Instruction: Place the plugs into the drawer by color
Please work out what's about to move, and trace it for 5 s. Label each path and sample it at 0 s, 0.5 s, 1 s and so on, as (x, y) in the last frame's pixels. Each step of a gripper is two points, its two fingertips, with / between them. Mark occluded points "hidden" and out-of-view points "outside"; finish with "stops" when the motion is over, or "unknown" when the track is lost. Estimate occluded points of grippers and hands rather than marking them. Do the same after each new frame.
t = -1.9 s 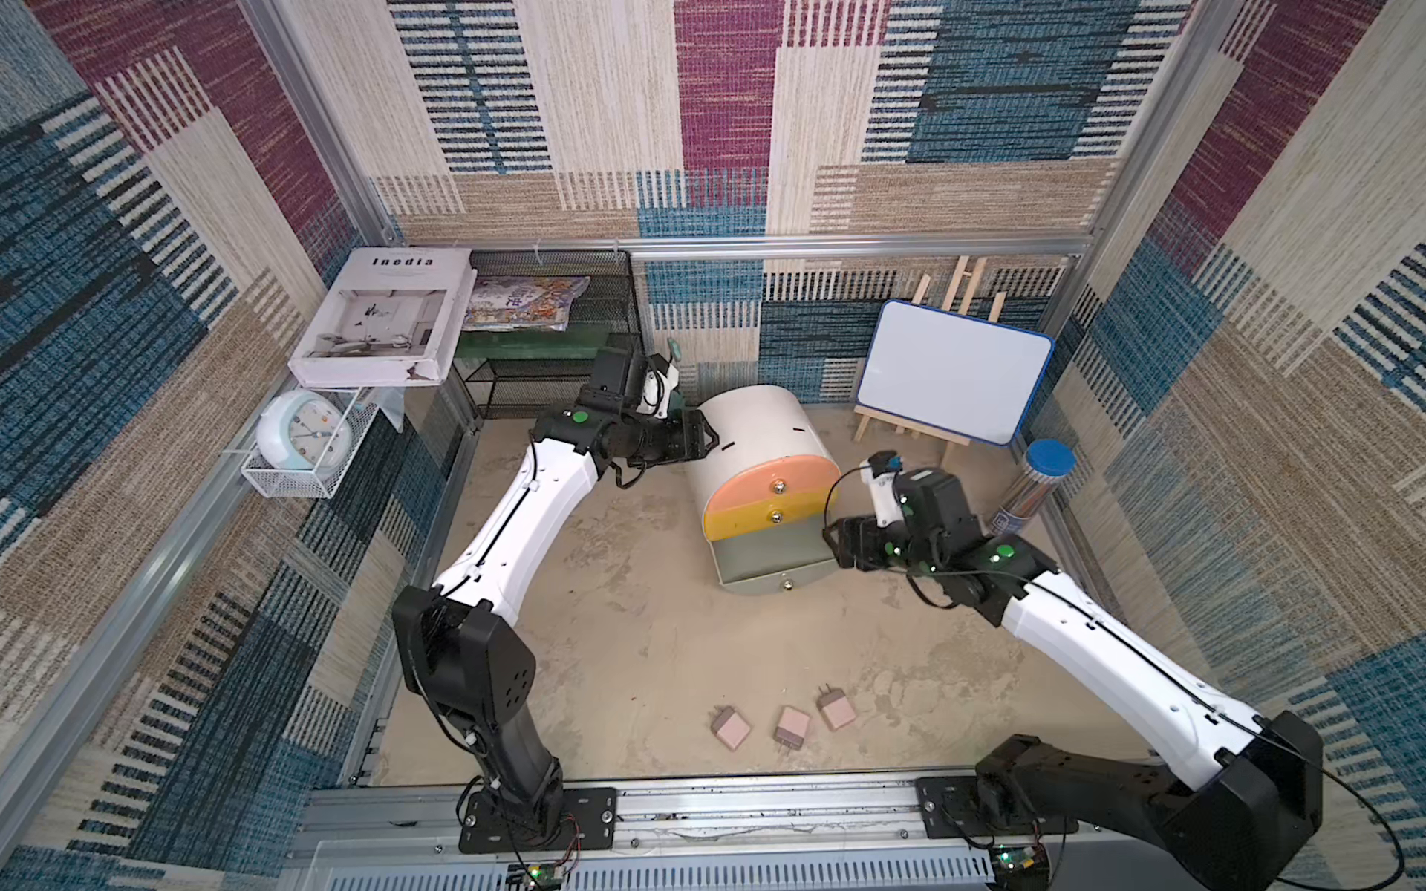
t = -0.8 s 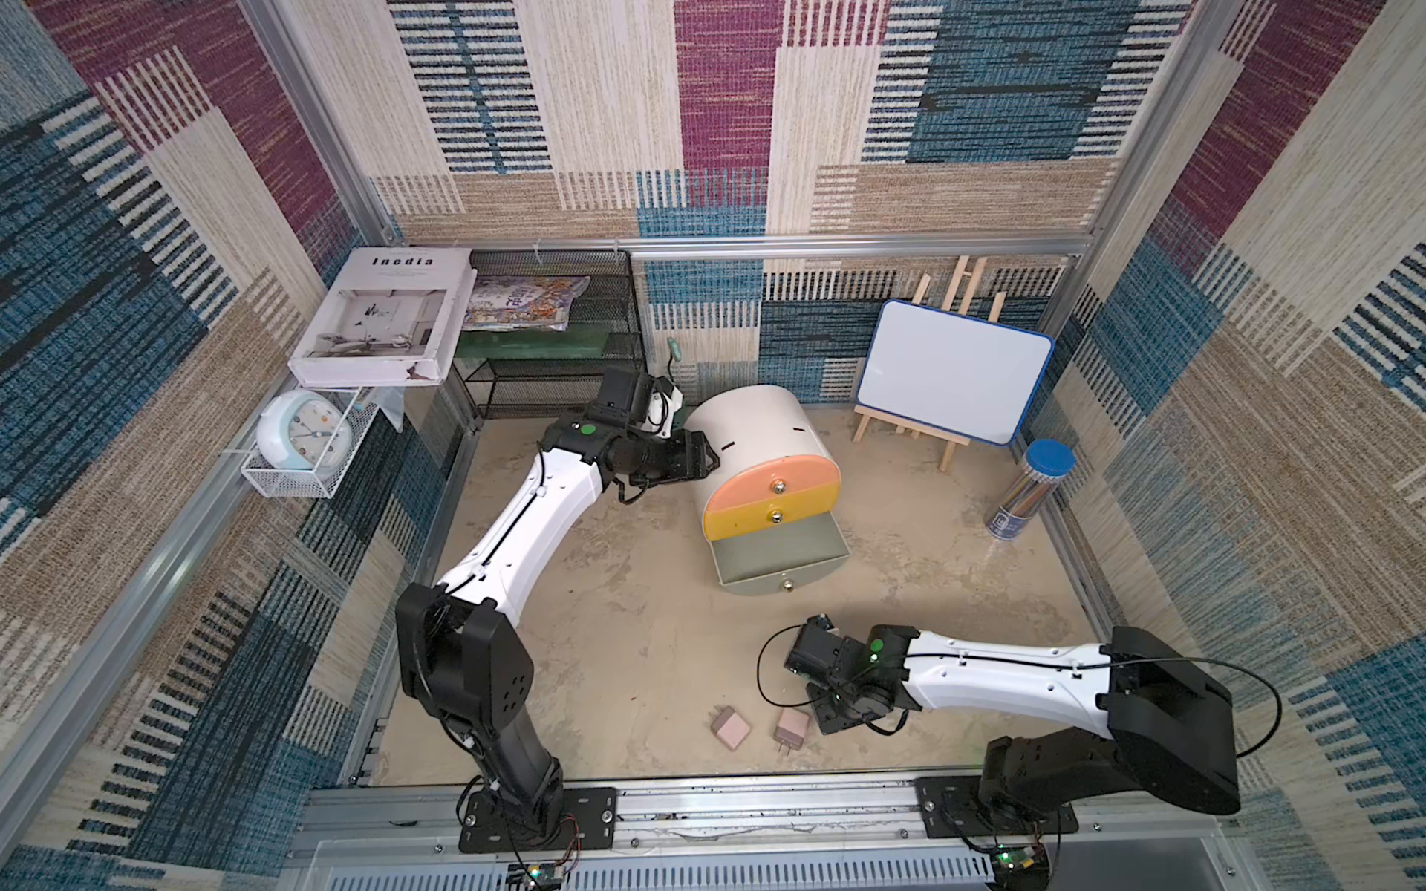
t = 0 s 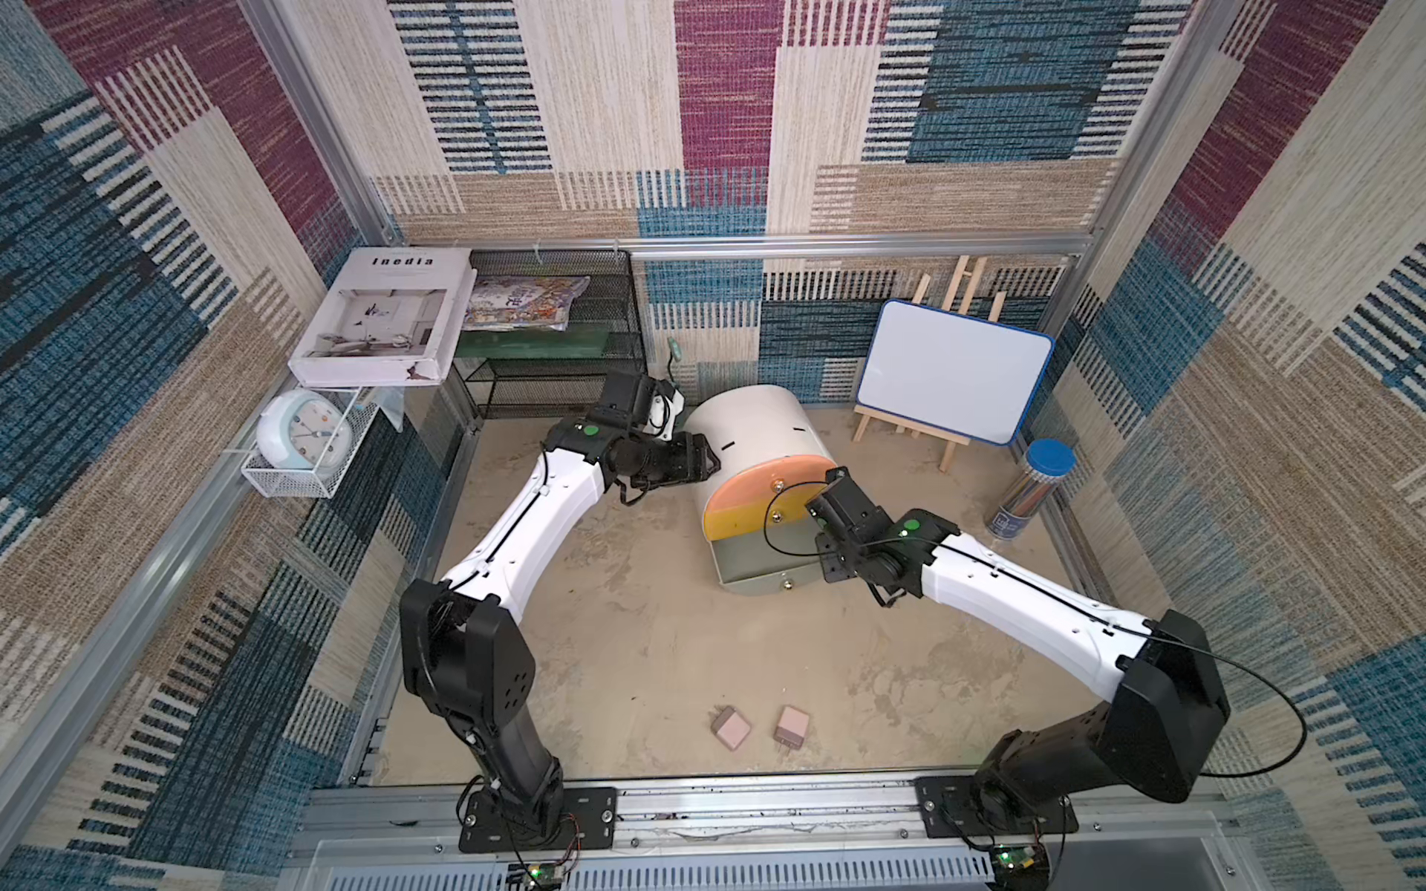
right gripper: (827, 577)/(822, 548) (821, 572)/(817, 547) (815, 583)/(805, 553) (798, 674)/(777, 647) (799, 720)/(776, 691) (800, 750)/(775, 719) (801, 751)/(778, 723) (800, 748)/(777, 723) (820, 660)/(803, 632) (833, 570)/(824, 543) (831, 570)/(818, 539)

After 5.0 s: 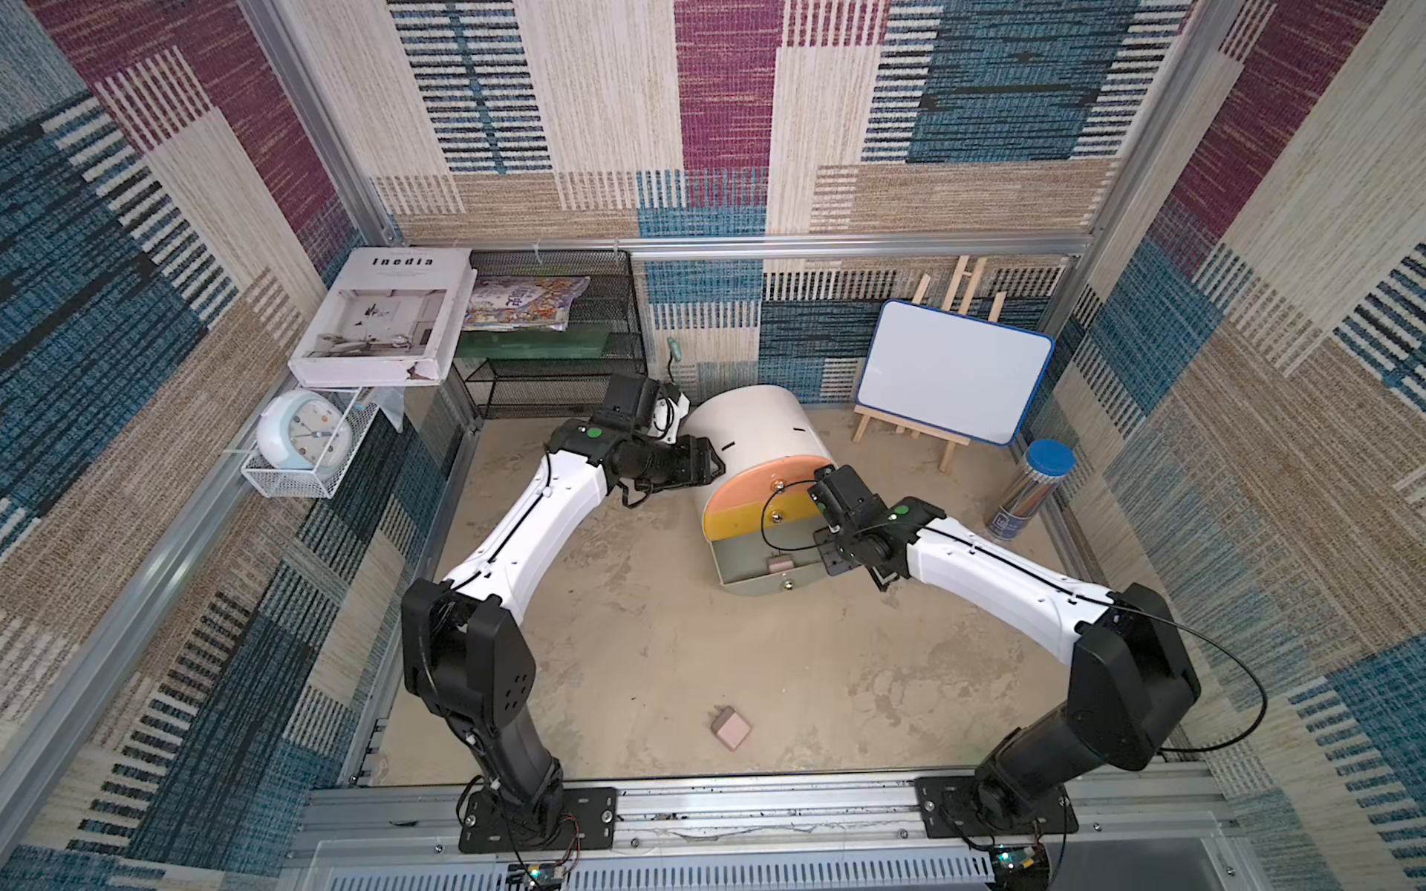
right gripper: (831, 570)/(818, 539) (831, 565)/(820, 532) (767, 710)/(745, 680) (740, 750)/(714, 719) (739, 760)/(708, 731) (737, 766)/(705, 745) (738, 744)/(709, 725) (756, 644)/(736, 617) (752, 594)/(738, 564) (746, 597)/(728, 562) (776, 615)/(757, 583)

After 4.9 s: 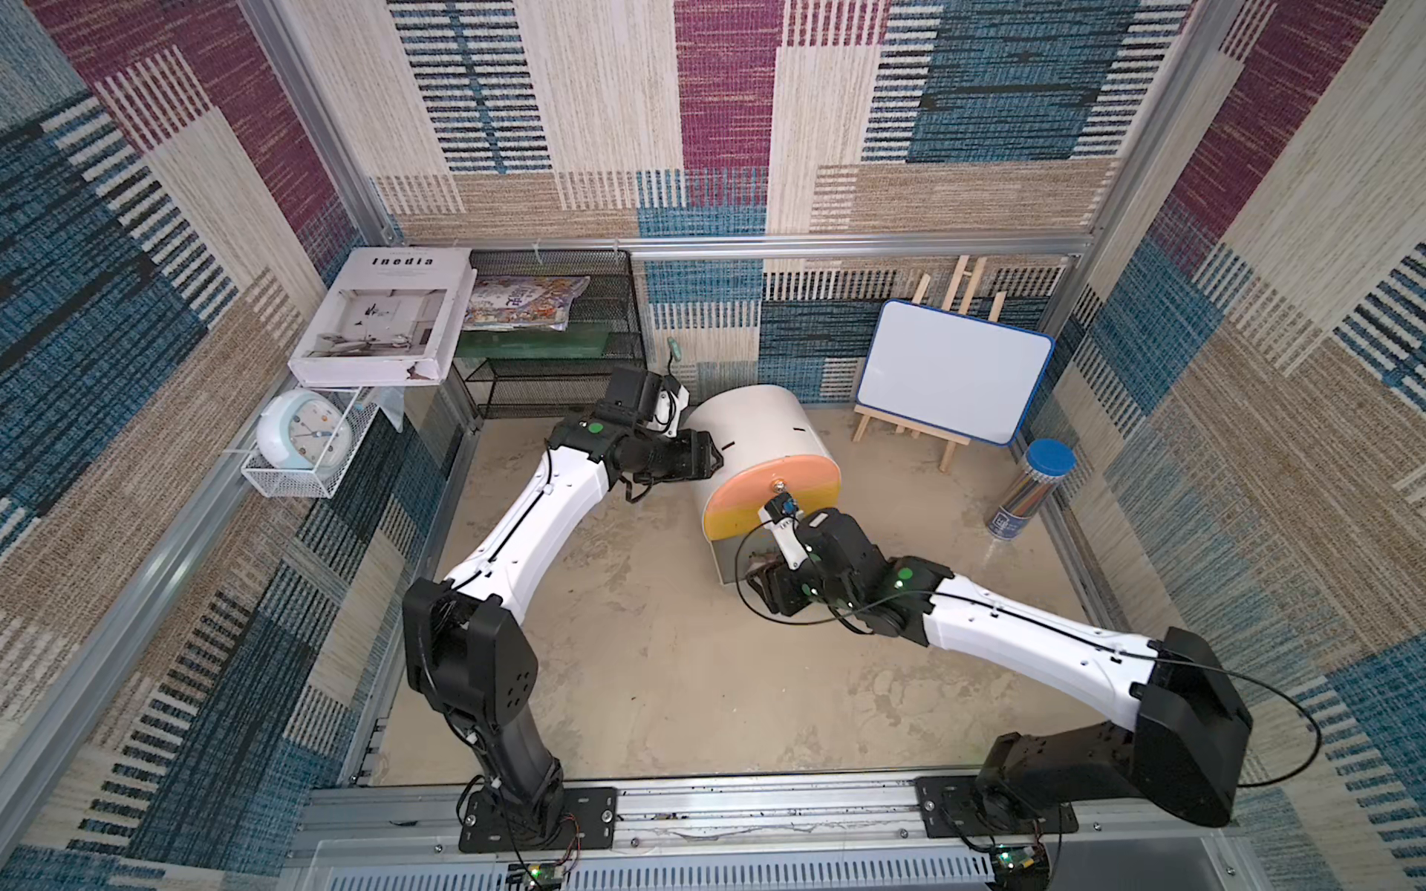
rounded white drawer cabinet: (762, 479) (775, 474) (778, 472) (779, 470) (785, 462) stops
grey-green drawer: (778, 555) (791, 552) (795, 550) (795, 544) (794, 531) (793, 519) stops
left gripper: (724, 466)/(720, 452) (720, 461)/(715, 448) (720, 441)/(720, 425) (739, 436)/(737, 423) (737, 444)/(735, 431) (735, 454)/(733, 441) (734, 454)/(732, 441) (729, 459)/(727, 445) (658, 534)/(663, 508) (608, 585)/(614, 549) (598, 584)/(603, 546)
right gripper: (771, 610)/(751, 579) (811, 644)/(798, 606) (795, 626)/(784, 593) (792, 613)/(783, 582) (779, 591)/(771, 560) (766, 568)/(760, 535) (769, 555)/(759, 521) (775, 544)/(762, 509) (848, 560)/(842, 524) (910, 573)/(912, 537) (926, 571)/(929, 533)

